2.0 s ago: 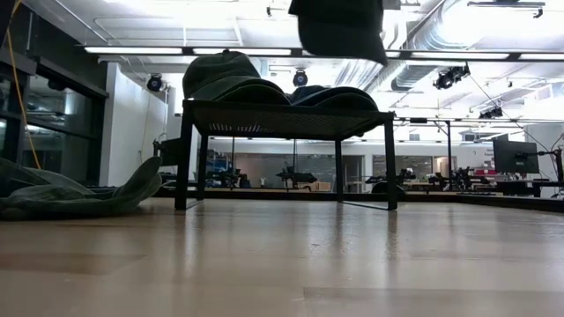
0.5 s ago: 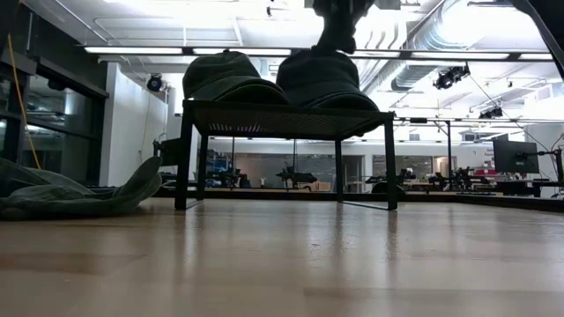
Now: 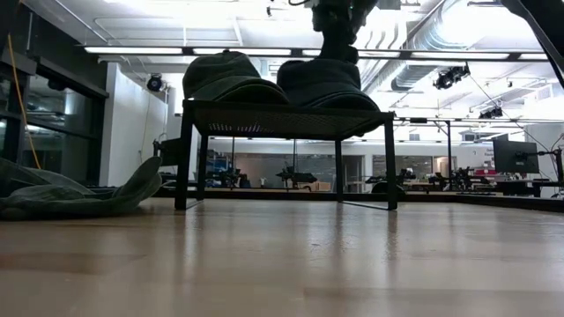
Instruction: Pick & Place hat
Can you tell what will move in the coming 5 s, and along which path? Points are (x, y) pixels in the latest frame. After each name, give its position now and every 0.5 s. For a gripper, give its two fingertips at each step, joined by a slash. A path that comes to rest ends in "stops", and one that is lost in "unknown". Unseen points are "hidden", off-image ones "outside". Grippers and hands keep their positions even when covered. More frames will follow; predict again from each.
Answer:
robot's left gripper: outside outside outside (229, 9)/(241, 7) (212, 13)/(233, 3) (159, 45)/(193, 37) (104, 112)/(146, 123) (95, 153)/(137, 171) (82, 171)/(123, 191) (70, 184)/(109, 207) (53, 195)/(89, 220)
robot's right gripper: (319, 68)/(319, 68) (317, 58)/(319, 63) (323, 29)/(326, 40) outside outside outside outside outside stops

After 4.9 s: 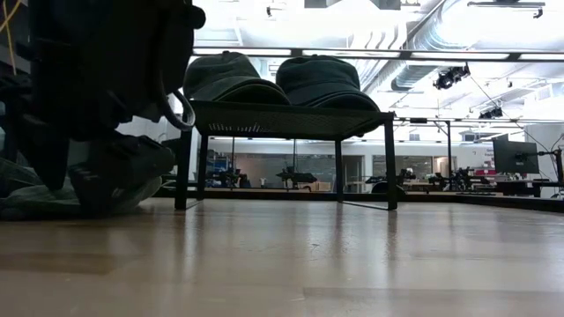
olive green cap: (63, 190) (64, 190) (67, 191) (155, 142) (243, 94) (313, 52) (324, 22) (332, 9) (329, 6) (323, 4) (317, 2)
robot's left gripper: (55, 193)/(91, 219) (56, 212)/(72, 223) (62, 223)/(63, 224) (156, 44)/(156, 44) outside outside outside outside outside outside outside

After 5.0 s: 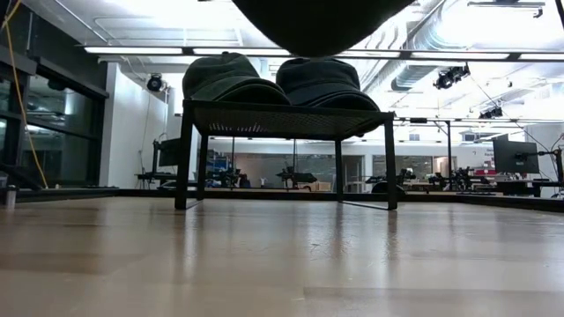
olive green cap: (317, 2) (337, 13) (334, 4) (342, 0) hidden hidden hidden (388, 0) (388, 0) (305, 3) (287, 1)

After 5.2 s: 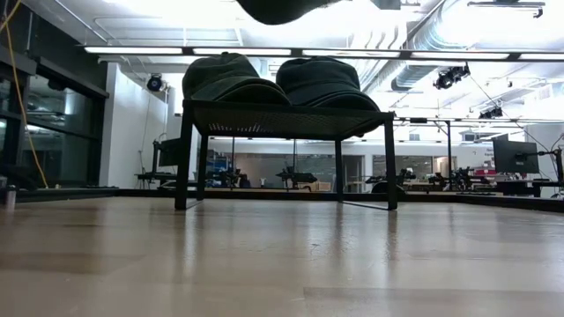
olive green cap: (280, 0) (236, 9) (227, 26) (227, 37) (230, 47) (234, 56) (235, 61) stops
robot's left gripper: outside outside outside outside (246, 12)/(247, 10) (250, 32)/(250, 31) (249, 44)/(252, 39) (249, 42)/(256, 35) (244, 21)/(251, 16) outside outside

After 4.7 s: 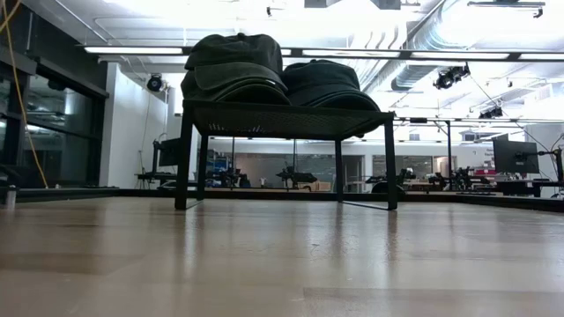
robot's left gripper: outside outside (245, 12)/outside (209, 70)/(214, 49) (188, 92)/(190, 72) (176, 74)/(176, 55) (152, 77)/(151, 59) (145, 96)/(148, 80) stops
robot's right gripper: outside (431, 2)/(430, 16) (437, 48)/(433, 62) (442, 93)/(437, 106) (452, 105)/(445, 118) (452, 111)/(447, 124) (455, 109)/(450, 120) (439, 90)/(433, 102) (443, 93)/(435, 101) stops

